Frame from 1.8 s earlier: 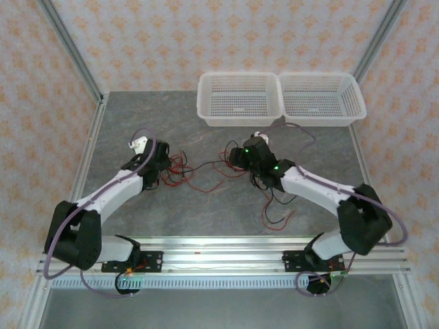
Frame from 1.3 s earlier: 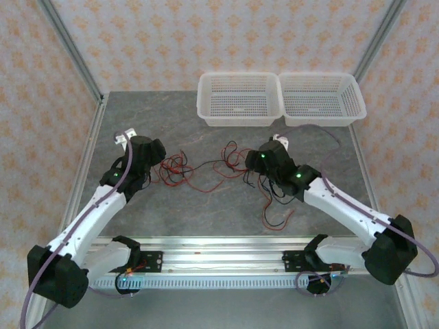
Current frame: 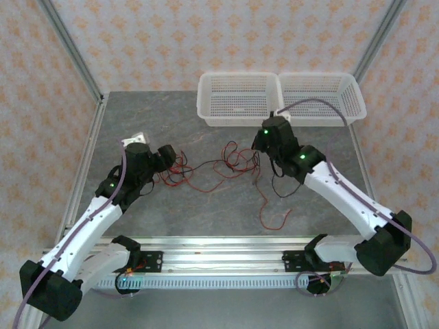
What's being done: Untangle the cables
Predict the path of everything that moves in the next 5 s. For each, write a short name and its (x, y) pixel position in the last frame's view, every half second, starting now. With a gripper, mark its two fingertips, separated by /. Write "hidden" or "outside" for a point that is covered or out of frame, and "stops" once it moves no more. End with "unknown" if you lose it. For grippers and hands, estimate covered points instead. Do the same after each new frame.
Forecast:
black cable: (261, 162) (246, 127) (246, 103) (303, 77) (308, 87) (316, 102) (319, 104) stops
robot's left gripper: (152, 156)/(169, 149) (186, 151)/(204, 152) (205, 149)/(225, 154) (182, 148)/(205, 150) (183, 151)/(205, 153) (180, 152)/(202, 154) (179, 155)/(200, 155) (201, 170)/(221, 173) (234, 180)/(250, 185) (245, 175)/(257, 180) (250, 173)/(259, 177)
robot's right gripper: (262, 134)/(262, 134) (249, 109)/(250, 109) (250, 86)/(251, 86) (311, 47)/(311, 47) (327, 59)/(327, 59) (316, 87)/(321, 91) (315, 83)/(327, 92) (323, 82)/(338, 93) (316, 127)/(331, 137) (308, 151)/(321, 160) (307, 153)/(319, 161)

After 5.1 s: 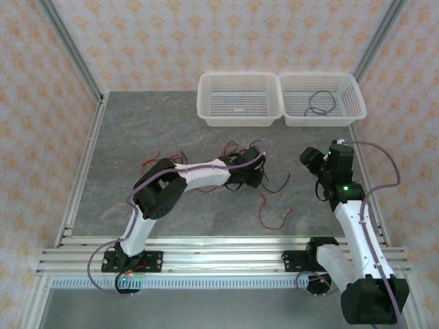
red cable: (263, 193) (263, 191) (262, 189) (260, 183) (257, 173) (251, 153) (241, 130) (231, 106) (233, 86) (236, 85) (237, 92)
black cable: (264, 175) (264, 175) (263, 175) (260, 175) (254, 175) stops
black cable: (235, 160) (235, 160) (235, 160) (232, 163) (228, 168) (218, 179) stops
robot's left gripper: (252, 174)/(258, 177) (255, 169)/(255, 169) (254, 166)/(254, 166) (258, 160)/(258, 160) (258, 148)/(258, 148) (246, 128)/(246, 128) (237, 99)/(237, 99) (225, 73)/(225, 73) (229, 49)/(229, 49) (235, 59)/(235, 59) (232, 64)/(232, 64)
robot's right gripper: (307, 153)/(318, 161) (302, 156)/(312, 164) (276, 158)/(285, 164) (248, 164)/(255, 168) (234, 161)/(242, 165) (236, 158)/(244, 162) (237, 158)/(246, 162) (250, 149)/(261, 154) (260, 155)/(272, 160) (263, 161)/(275, 165) (262, 164)/(275, 169)

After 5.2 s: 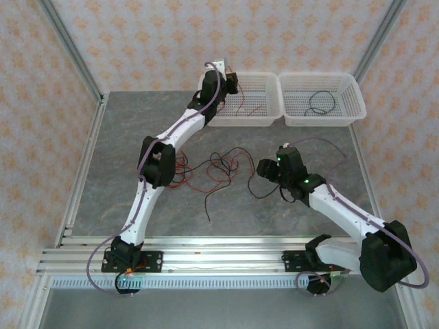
red cable: (236, 96) (228, 100) stops
black cable: (252, 175) (252, 175) (252, 175) (252, 175) (252, 175) (252, 175) (251, 175) (249, 166) (247, 152) (255, 116) (263, 79)
robot's left gripper: (232, 73)/(233, 73) (220, 87)/(236, 86) (209, 85)/(227, 85) (193, 99)/(212, 99) (175, 131)/(193, 129) (170, 136)/(188, 135) (168, 137)/(186, 135) (169, 137)/(187, 136) (175, 142)/(192, 140) (182, 146)/(198, 144) (189, 148)/(205, 146)
robot's right gripper: (261, 166)/(274, 170) (261, 164)/(274, 168) (261, 164)/(274, 168) (255, 174)/(267, 179) (241, 181)/(253, 183) (246, 182)/(252, 183) (248, 183)/(248, 183) (245, 166)/(245, 166) (246, 144)/(246, 144) (246, 107)/(246, 107) (256, 78)/(256, 78)

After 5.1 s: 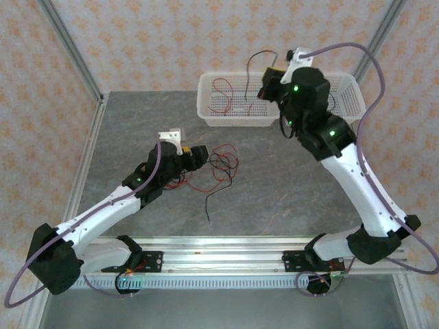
black cable: (264, 72) (292, 66) (306, 73) (299, 97) (297, 101) stops
black cable: (220, 180) (220, 180) (220, 180) (220, 180) (220, 180) (220, 180) (220, 180) (220, 180) (220, 180) (224, 178) (232, 175)
robot's left gripper: (188, 148)/(205, 147) (181, 142)/(197, 141) (177, 144)/(193, 142) (174, 143)/(191, 141) (172, 144)/(189, 141) (171, 152)/(187, 146) (176, 172)/(191, 167) (193, 188)/(208, 187) (201, 181)/(219, 186) (209, 184)/(223, 194) (221, 184)/(221, 184)
robot's right gripper: (269, 70)/(269, 70) (306, 46)/(306, 46) (317, 62)/(317, 62) (306, 87)/(306, 87) (303, 94)/(303, 94) (300, 98)/(309, 101) (309, 99)/(321, 105) (290, 142)/(302, 148) (290, 155)/(301, 160) (287, 158)/(298, 164) (286, 159)/(297, 164)

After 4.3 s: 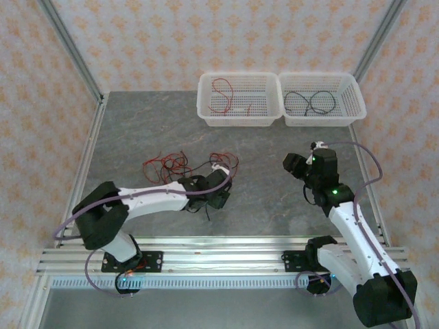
black cable: (220, 180) (229, 176) (237, 173) (244, 170) (251, 167) (257, 165) (260, 154) (260, 144) (256, 141) (256, 147) (259, 150)
robot's left gripper: (206, 185)/(222, 194) (216, 185)/(216, 186) (231, 171)/(231, 171) (244, 162)/(244, 163) (252, 163)/(252, 163) (261, 154)/(261, 154) (267, 140)/(267, 140) (265, 126)/(265, 126) (257, 123)/(257, 123) (254, 127)/(254, 128) (258, 137)/(258, 137)
robot's right gripper: (288, 158)/(299, 163) (287, 158)/(298, 164) (277, 164)/(286, 169) (262, 168)/(270, 170) (251, 162)/(259, 162) (242, 151)/(248, 152) (230, 161)/(235, 162) (233, 169)/(238, 170) (248, 164)/(259, 165) (259, 150)/(274, 147) (259, 137)/(264, 135)

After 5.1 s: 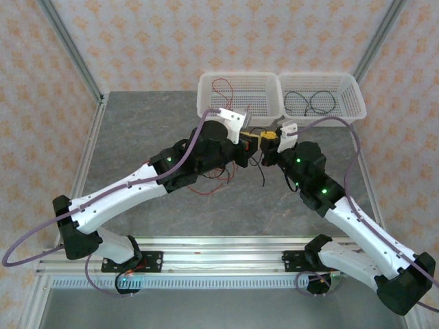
black cable: (259, 151) (265, 137) (277, 118) (302, 93) (311, 76) (305, 87) (312, 99) (319, 106) stops
robot's left gripper: (258, 137)/(258, 137) (240, 132)/(264, 142) (224, 132)/(248, 141) (215, 130)/(240, 139) (210, 130)/(235, 137) (209, 131)/(234, 138) (208, 132)/(232, 139) (206, 134)/(232, 140) (204, 141)/(228, 143) (199, 157)/(216, 156) (202, 167)/(215, 166)
robot's right gripper: (263, 134)/(263, 134) (269, 129)/(270, 129) (295, 105)/(296, 105) (323, 88)/(323, 89) (333, 64)/(334, 64) (316, 84)/(316, 84) (328, 105)/(328, 105) (328, 106)/(336, 110) (333, 91)/(345, 98) (309, 108)/(323, 114) (288, 132)/(301, 136)

